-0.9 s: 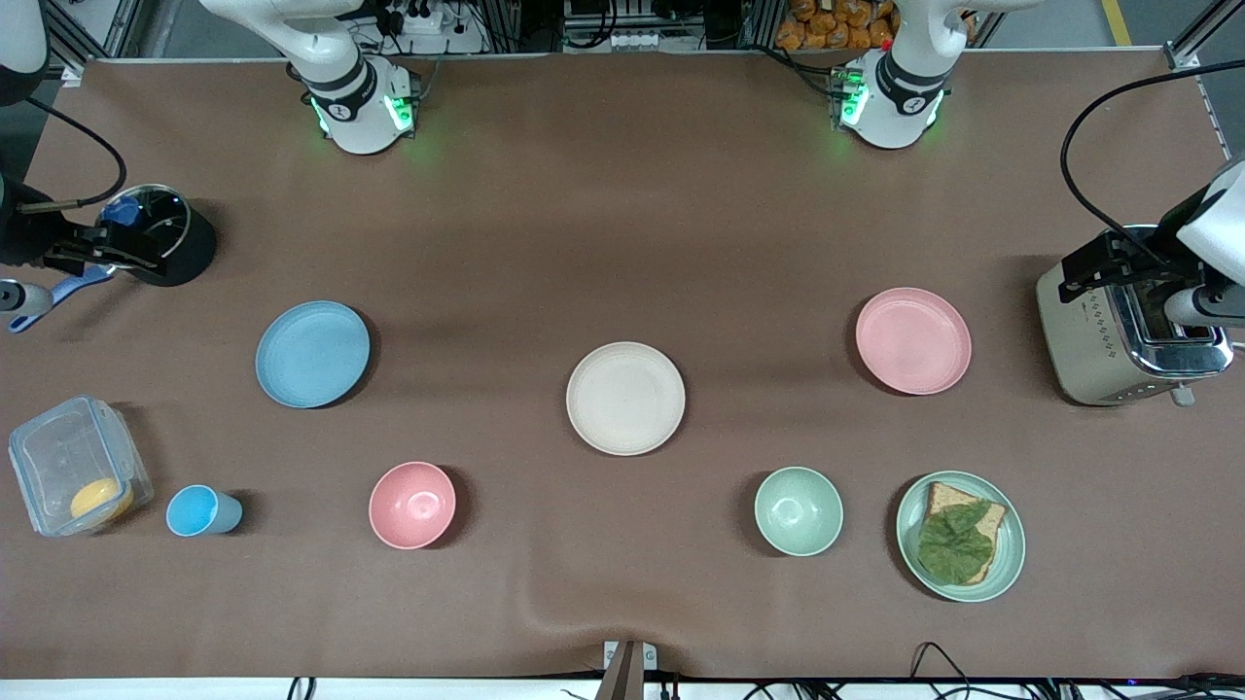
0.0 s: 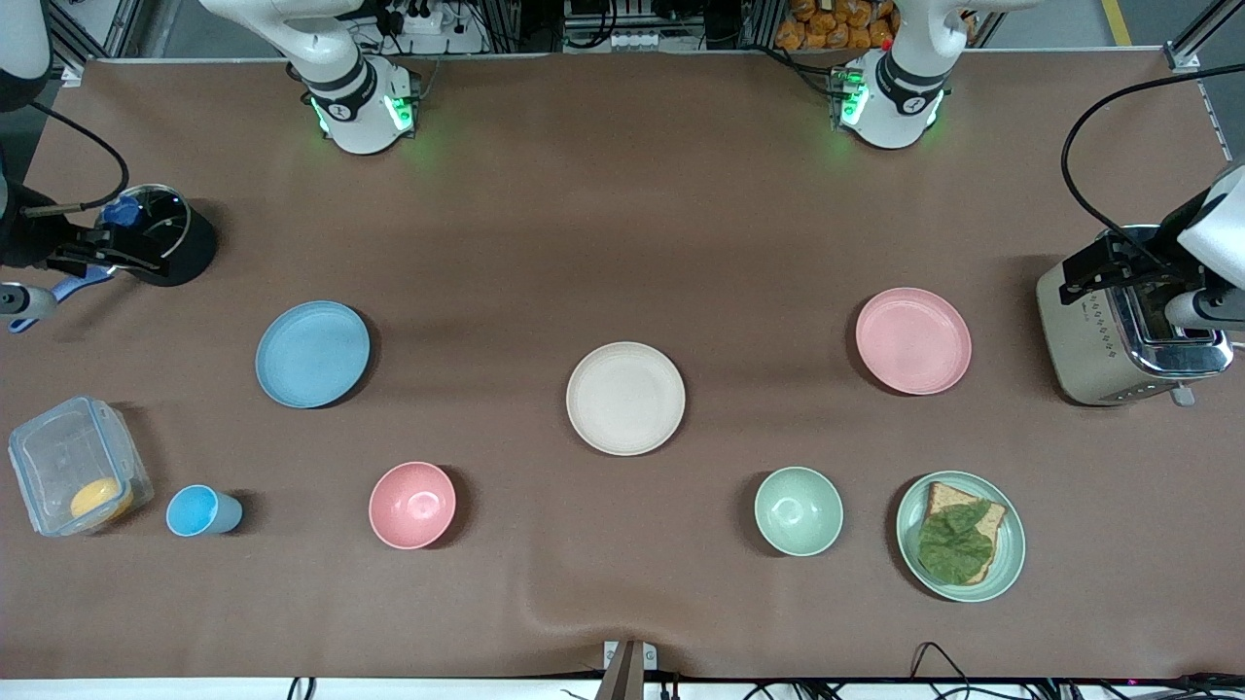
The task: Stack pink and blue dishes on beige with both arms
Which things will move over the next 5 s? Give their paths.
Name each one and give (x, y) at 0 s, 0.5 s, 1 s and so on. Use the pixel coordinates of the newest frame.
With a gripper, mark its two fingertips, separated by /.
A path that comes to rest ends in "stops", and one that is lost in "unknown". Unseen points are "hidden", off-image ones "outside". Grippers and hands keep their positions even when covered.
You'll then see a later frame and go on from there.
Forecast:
blue plate: (313, 354) (313, 354) (313, 354) (313, 354) (313, 354) (321, 354) (319, 355) (317, 356) (319, 356) (355, 359) (366, 360)
pink plate: (912, 340) (912, 340) (912, 340) (912, 340) (912, 340) (912, 340) (911, 344) (884, 352) (803, 368) (692, 384) (640, 376)
robot's left gripper: (1064, 299)/(1147, 304) (1065, 300)/(1148, 304) (1066, 300)/(1149, 304) (975, 317)/(1045, 325) (885, 360)/(945, 366) (836, 360)/(889, 361) (839, 346)/(863, 345) (842, 348)/(846, 348) (754, 345)/(757, 345) (640, 352)/(643, 353) (583, 334)/(586, 335)
robot's right gripper: (88, 271)/(163, 270) (127, 302)/(195, 301) (144, 347)/(199, 344) (217, 362)/(260, 356) (247, 360)/(283, 355) (268, 358)/(274, 357) (265, 355)/(265, 355) (263, 353)/(263, 353) (265, 354)/(265, 354) (294, 355)/(295, 355) (307, 353)/(308, 353)

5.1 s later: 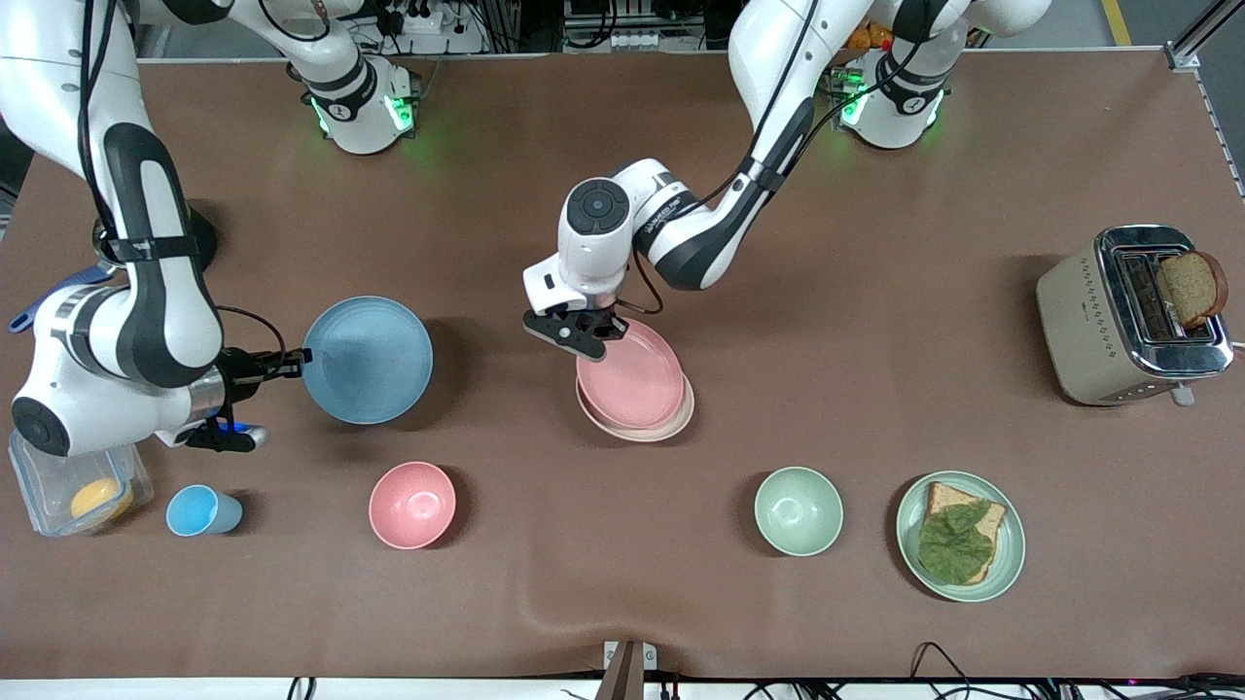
blue plate: (368, 360) (403, 362) (449, 367) (550, 386) (619, 401) stops
pink plate: (630, 373) (627, 390) stops
robot's left gripper: (582, 336)/(585, 337) (574, 344)/(609, 360) (661, 366)/(722, 379) (842, 424)/(909, 418) (945, 384)/(1016, 370) (969, 334)/(1045, 327) (1020, 332)/(1097, 329) (1049, 263)/(1124, 258) (1053, 273)/(1128, 271) stops
robot's right gripper: (306, 353)/(307, 353) (305, 354)/(306, 354) (402, 350)/(403, 350) (531, 373)/(532, 373) (564, 378)/(568, 379) (522, 385)/(560, 399) (338, 405)/(389, 412) (208, 379)/(274, 381) (84, 305)/(161, 310) (85, 282)/(163, 287) (90, 283)/(167, 287)

